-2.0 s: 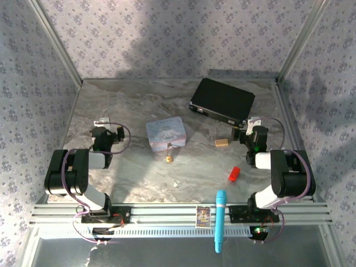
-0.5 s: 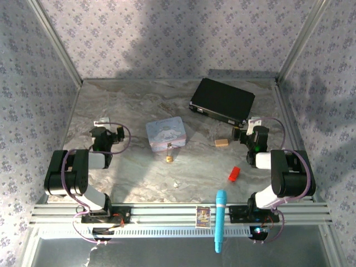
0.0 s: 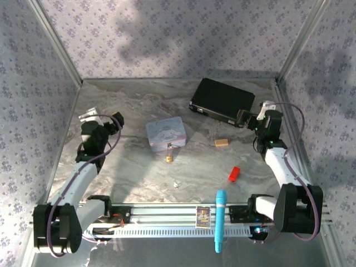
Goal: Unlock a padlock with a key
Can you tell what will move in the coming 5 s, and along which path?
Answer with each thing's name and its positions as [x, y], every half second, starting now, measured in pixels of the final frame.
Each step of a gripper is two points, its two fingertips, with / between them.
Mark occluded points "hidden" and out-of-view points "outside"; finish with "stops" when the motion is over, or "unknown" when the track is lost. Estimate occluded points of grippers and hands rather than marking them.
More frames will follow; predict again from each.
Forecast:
robot's left gripper: [98, 120]/[115, 112] [143, 145]/[158, 140] [156, 160]/[166, 156] [156, 164]/[166, 159] [155, 164]/[165, 159] [154, 165]/[165, 160] [154, 165]/[165, 160] [155, 166]/[164, 161] [163, 163]/[169, 159] [170, 166]/[174, 152] [181, 157]/[180, 146]
robot's right gripper: [244, 110]/[264, 114] [197, 146]/[211, 144] [176, 176]/[185, 173] [170, 184]/[176, 181] [173, 184]/[179, 182] [173, 181]/[179, 179] [174, 182]/[178, 180] [173, 181]/[174, 181] [180, 169]/[180, 169] [180, 157]/[180, 157] [173, 156]/[173, 156]

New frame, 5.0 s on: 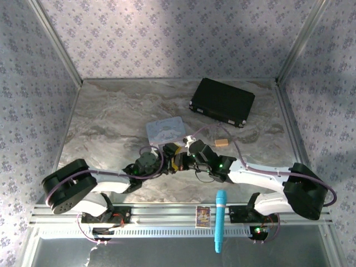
small silver key: hidden hidden hidden hidden [174, 147] [173, 147] [173, 148] [176, 152] [181, 157] [182, 160] [181, 161]
robot's left gripper: [181, 157]/[180, 145] [180, 155]/[179, 149] [178, 154]/[178, 154] [176, 144]/[176, 144] [175, 137]/[175, 137] [175, 137]/[175, 137] [174, 138]/[174, 138] [163, 144]/[170, 138] [159, 154]/[171, 151] [163, 154]/[172, 153] [165, 153]/[170, 152]
robot's right gripper: [173, 156]/[173, 156] [176, 157]/[176, 157] [179, 156]/[179, 156] [180, 147]/[188, 148] [174, 146]/[176, 146] [174, 146]/[174, 146] [175, 147]/[175, 147] [179, 154]/[179, 154] [184, 158]/[184, 158] [184, 160]/[184, 160] [183, 161]/[183, 161]

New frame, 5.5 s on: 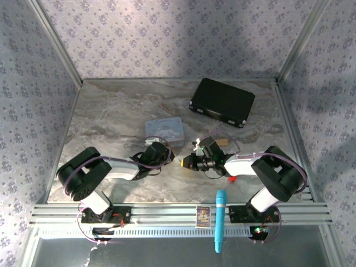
brass padlock: [170, 154] [171, 152] [171, 149] [171, 149] [171, 149] [170, 149] [170, 149] [171, 149] stops
small silver key: [180, 161] [178, 159] [177, 157] [176, 156] [175, 156] [175, 156] [175, 156] [175, 155] [175, 155] [176, 153] [177, 151]
robot's left gripper: [171, 152]/[172, 152] [171, 149]/[172, 148] [172, 147]/[172, 146] [172, 147]/[172, 145] [172, 146]/[173, 145] [172, 148]/[172, 146] [172, 147]/[173, 146] [172, 147]/[173, 146] [173, 147]/[173, 146] [173, 145]/[173, 143] [174, 144]/[174, 142]
robot's right gripper: [182, 161]/[182, 161] [177, 158]/[178, 158] [178, 157]/[178, 157] [176, 156]/[176, 156] [176, 155]/[176, 155] [176, 155]/[176, 155] [175, 155]/[175, 155] [176, 154]/[176, 154] [176, 153]/[176, 153] [176, 151]/[176, 151] [176, 148]/[176, 148]

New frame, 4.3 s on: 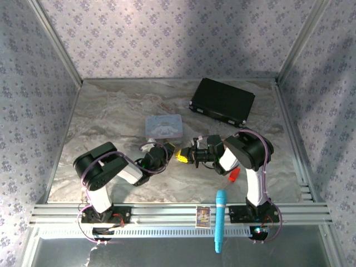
light blue tin box: [164, 130] [165, 129] [166, 129] [168, 130] [170, 132] [171, 132] [172, 133] stops
brass padlock: [171, 149] [172, 147] [173, 146] [174, 148] [176, 150] [176, 151] [176, 152] stops
small silver key: [176, 154] [176, 152] [177, 150] [179, 152] [180, 156] [180, 157] [181, 159] stops
robot's left gripper: [173, 146]/[173, 145] [173, 144]/[173, 142] [174, 145]/[175, 143] [177, 147]/[177, 146] [179, 149]/[179, 147] [178, 150]/[178, 148] [179, 151]/[179, 150] stops
robot's right gripper: [176, 152]/[176, 152] [176, 149]/[176, 150] [177, 149]/[177, 149] [180, 151]/[181, 154] [182, 153]/[183, 153] [181, 153]/[182, 153] [184, 150]/[195, 150] [184, 162]/[189, 158] [180, 160]/[182, 157] [181, 159]/[181, 159] [182, 158]/[182, 158]

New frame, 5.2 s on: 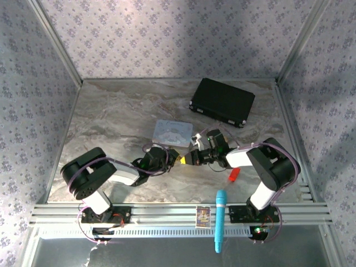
light blue tin box: [172, 136] [173, 138] [173, 139] [169, 138] [168, 139] stops
brass padlock: [175, 155] [175, 159] [172, 161] [164, 164] hidden hidden hidden hidden hidden [162, 164] hidden
small silver key: [180, 162] [181, 165] [176, 168] [164, 170] hidden hidden hidden hidden hidden [158, 171] [157, 171]
robot's left gripper: [178, 153]/[179, 152] [179, 157]/[180, 156] [175, 159]/[176, 158] [163, 159]/[165, 158] [162, 161]/[166, 161] [161, 162]/[165, 163] [163, 165]/[165, 165] [161, 164]/[168, 166] [150, 155]/[170, 155] [140, 154]/[155, 147] [138, 158]/[151, 147]
robot's right gripper: [182, 158]/[182, 158] [183, 151]/[187, 152] [186, 139]/[197, 140] [183, 137]/[193, 137] [182, 137]/[192, 137] [182, 136]/[192, 136] [182, 136]/[191, 136] [182, 136]/[191, 136] [179, 131]/[196, 130] [170, 142]/[188, 137] [157, 164]/[170, 159]

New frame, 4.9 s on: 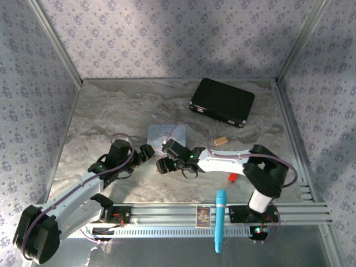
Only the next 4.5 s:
light blue tin box: [167, 140] [167, 140] [167, 141] [167, 141] [169, 141] [174, 139] [176, 136] [179, 133] stops
brass padlock: hidden hidden hidden hidden [172, 164] [176, 161] [182, 158] [188, 155] [192, 152] [195, 149]
small silver key: [157, 171] hidden hidden hidden [173, 174] [176, 171] hidden hidden hidden hidden
robot's left gripper: [138, 159]/[151, 148] [135, 158]/[148, 147] [135, 160]/[147, 149] [134, 160]/[147, 149] [141, 133]/[162, 136] [157, 141]/[169, 152] [167, 144]/[172, 149] [170, 142]/[174, 146] stops
robot's right gripper: [159, 163]/[173, 158] [156, 163]/[166, 160] [160, 164]/[167, 162] [167, 166]/[169, 165] [170, 163]/[172, 163] [177, 161]/[178, 161] [181, 160]/[182, 160] [186, 152]/[187, 153] [187, 145]/[188, 146] [192, 140]/[193, 141]

